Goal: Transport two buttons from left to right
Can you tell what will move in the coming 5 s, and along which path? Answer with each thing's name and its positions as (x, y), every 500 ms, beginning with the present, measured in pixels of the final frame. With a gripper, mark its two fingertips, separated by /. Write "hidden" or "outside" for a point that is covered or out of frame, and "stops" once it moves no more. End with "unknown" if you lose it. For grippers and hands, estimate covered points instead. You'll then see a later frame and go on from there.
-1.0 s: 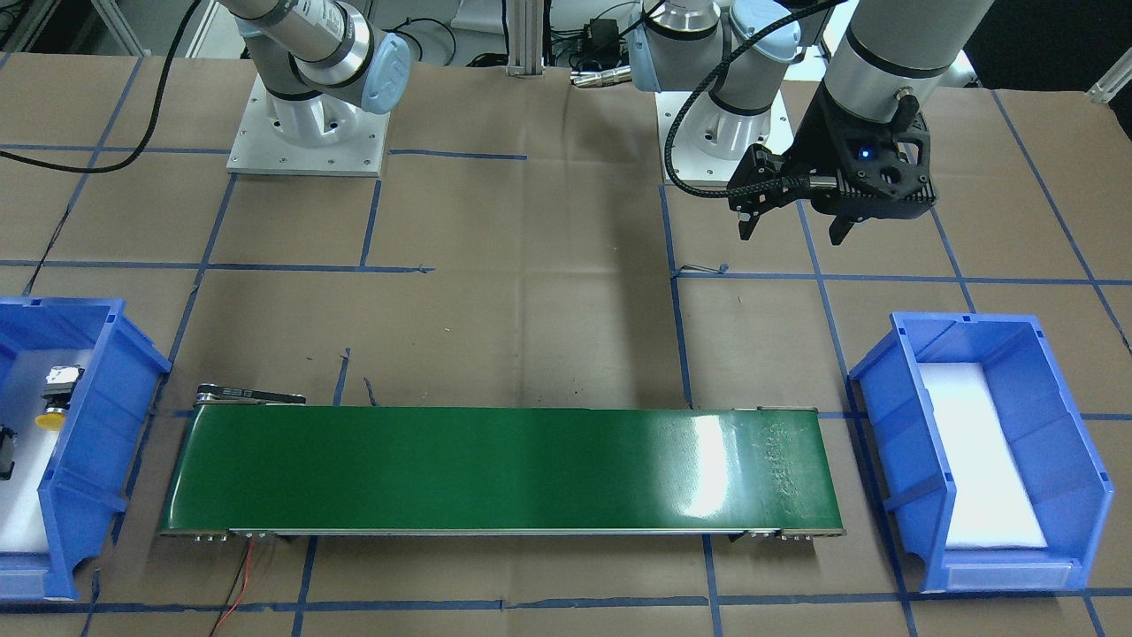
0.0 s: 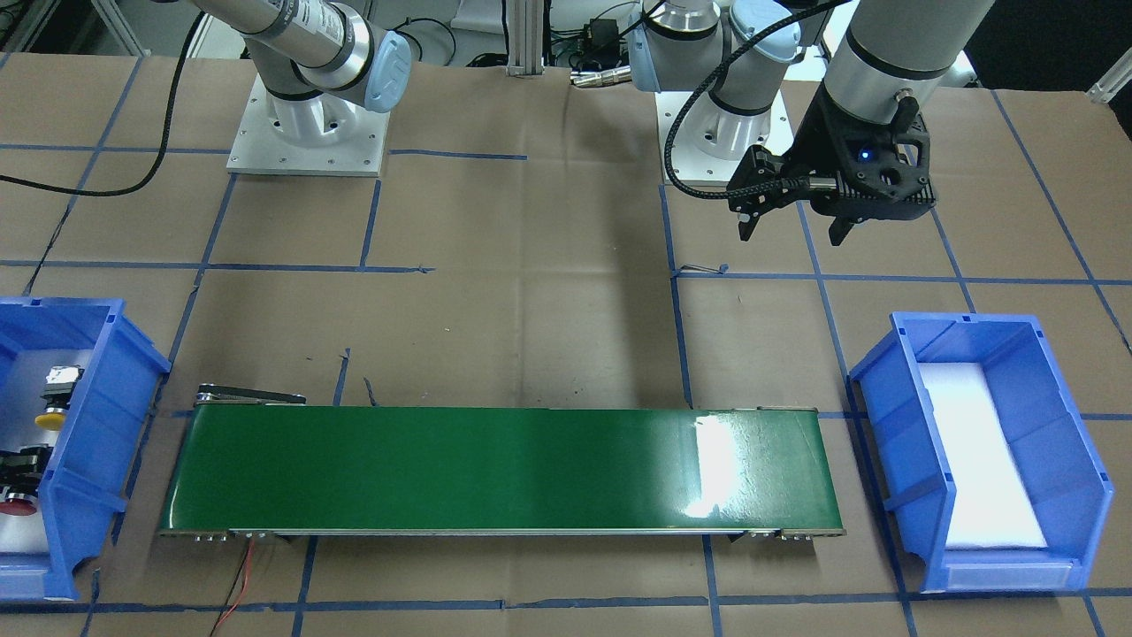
robot's right gripper: (46, 481)/(0, 484) (43, 475)/outside outside (170, 368)/(69, 358) (370, 249)/(281, 245) (372, 195)/(285, 194) (346, 207)/(260, 205) (354, 217)/(268, 216) stops

